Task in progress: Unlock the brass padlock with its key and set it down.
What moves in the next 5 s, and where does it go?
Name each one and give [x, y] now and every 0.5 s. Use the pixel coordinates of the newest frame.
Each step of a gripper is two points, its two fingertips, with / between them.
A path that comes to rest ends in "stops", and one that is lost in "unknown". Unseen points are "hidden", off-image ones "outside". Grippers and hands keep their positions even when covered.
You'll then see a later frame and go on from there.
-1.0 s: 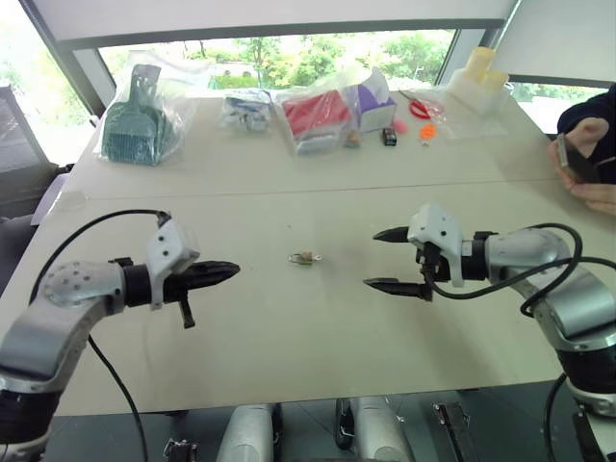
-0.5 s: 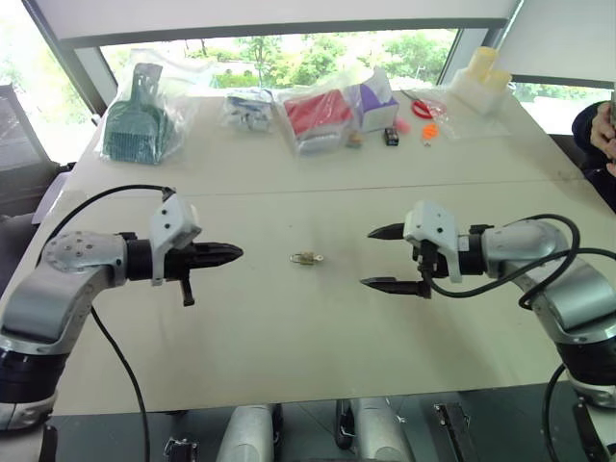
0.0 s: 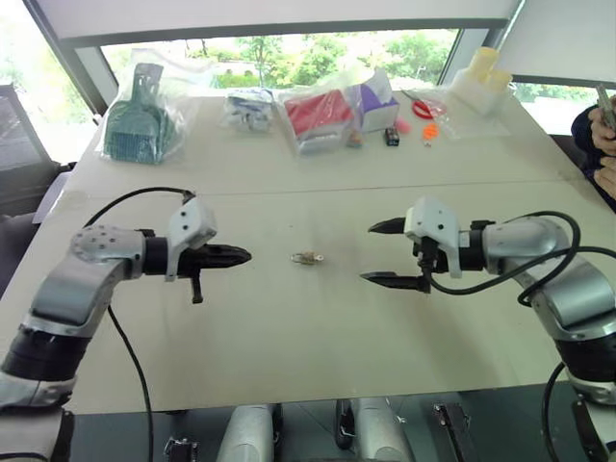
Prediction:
brass padlock: [303, 258] [303, 258] [303, 257] [302, 251] [295, 236] [297, 232] [297, 230] [297, 230] [291, 232] [295, 230] [295, 227]
small silver key: [317, 258] [317, 258] [317, 257] [316, 251] [310, 238] [312, 232] [313, 230] [313, 232] [307, 233] [311, 231] hidden
left gripper: [251, 255]/[251, 258] [289, 236]/[292, 275] [301, 244]/[303, 268] [305, 245]/[307, 257] [300, 230]/[302, 243] [302, 226]/[303, 240] [303, 224]/[303, 239] [305, 223]/[303, 239] [296, 226]/[296, 242] [300, 224]/[300, 240] [299, 218]/[300, 235]
right gripper: [368, 230]/[360, 275] [370, 223]/[359, 269] [374, 224]/[361, 269] [370, 220]/[356, 265] [339, 205]/[329, 252] [318, 211]/[315, 241] [311, 227]/[312, 231] [311, 230]/[311, 233] [312, 193]/[310, 234] [298, 197]/[302, 239] [295, 221]/[298, 230]

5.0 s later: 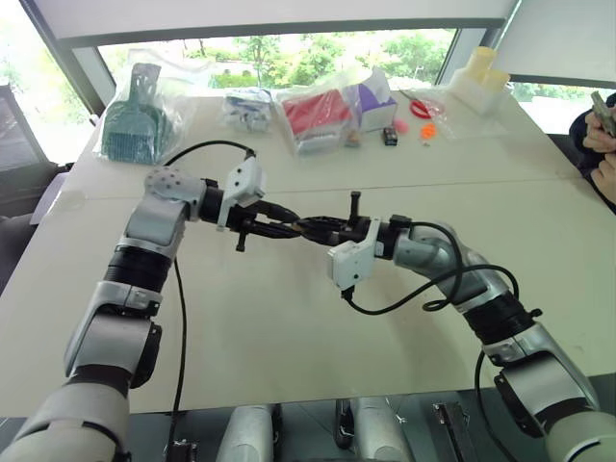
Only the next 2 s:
left gripper: [299, 218]/[300, 235] [288, 191]/[290, 229] [281, 203]/[282, 222] [276, 212]/[277, 222] [261, 223]/[261, 226]

